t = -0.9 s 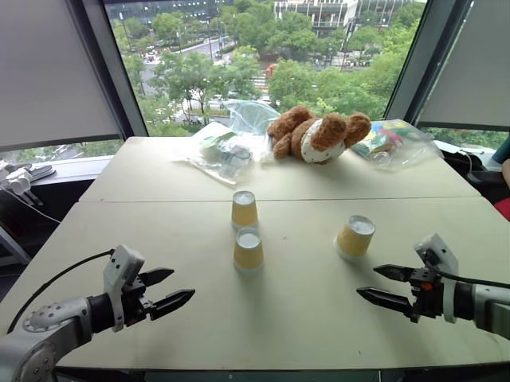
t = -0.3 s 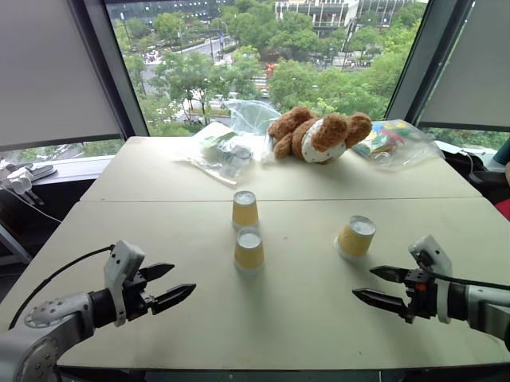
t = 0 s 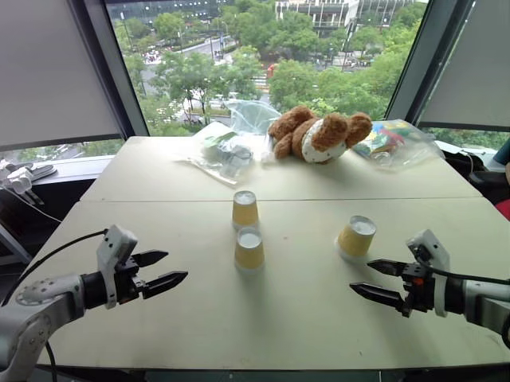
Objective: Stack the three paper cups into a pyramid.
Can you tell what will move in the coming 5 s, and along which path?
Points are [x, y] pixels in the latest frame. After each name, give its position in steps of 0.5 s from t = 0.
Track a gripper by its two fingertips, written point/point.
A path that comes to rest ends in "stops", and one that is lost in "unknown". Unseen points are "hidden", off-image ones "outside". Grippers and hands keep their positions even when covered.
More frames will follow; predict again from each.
yellow paper cup: [249, 251] [249, 251] [251, 249] [282, 246] [293, 245] [297, 246] stops
yellow paper cup: [245, 211] [245, 211] [245, 211] [245, 211] [245, 211] [245, 211] [245, 211] [245, 210] [245, 209] [245, 208] [253, 236]
left gripper: [189, 272]/[169, 253] [241, 255]/[224, 232] [259, 248]/[244, 228] [292, 245]/[276, 226] [285, 236]/[266, 218] [266, 225]/[244, 209] [247, 214]/[222, 201] [255, 208]/[233, 196] [260, 201]/[237, 193] [255, 200]/[237, 193] [265, 228]/[246, 215]
right gripper: [349, 285]/[367, 263] [330, 278]/[347, 257] [325, 275]/[343, 254] [329, 273]/[349, 253] [328, 273]/[348, 254] [326, 274]/[346, 254] [324, 275]/[344, 255] [329, 259]/[352, 241] [339, 250]/[363, 231] [337, 250]/[363, 231] [347, 253]/[372, 235]

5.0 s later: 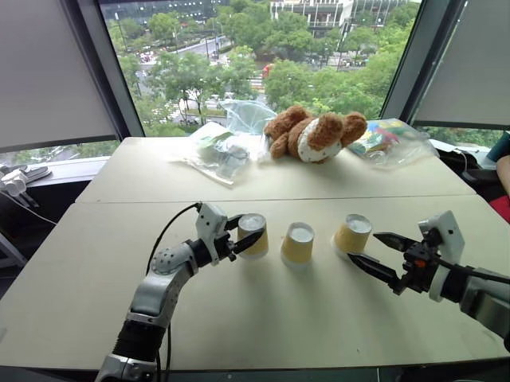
yellow paper cup: [253, 236] [261, 240] [268, 241] [267, 241] [266, 242] [263, 242] stops
yellow paper cup: [351, 237] [355, 238] [355, 238] [354, 238] [353, 237] [350, 236] [349, 236] [347, 229] [301, 193] [284, 207] [281, 216]
left gripper: [265, 228]/[246, 215] [274, 232]/[255, 219] [280, 232]/[261, 220] [262, 248]/[245, 229] [244, 264]/[230, 239] [235, 270]/[221, 240] [236, 264]/[219, 234] [233, 262]/[215, 232] [221, 257]/[205, 228] stops
right gripper: [347, 253]/[372, 235] [345, 251]/[371, 232] [345, 251]/[371, 231] [354, 247]/[380, 230] [362, 243]/[390, 229] [358, 235]/[387, 225] [341, 225]/[368, 219] [337, 217]/[360, 210] [287, 185]/[311, 171] [270, 199]/[294, 183] [267, 208]/[291, 191]

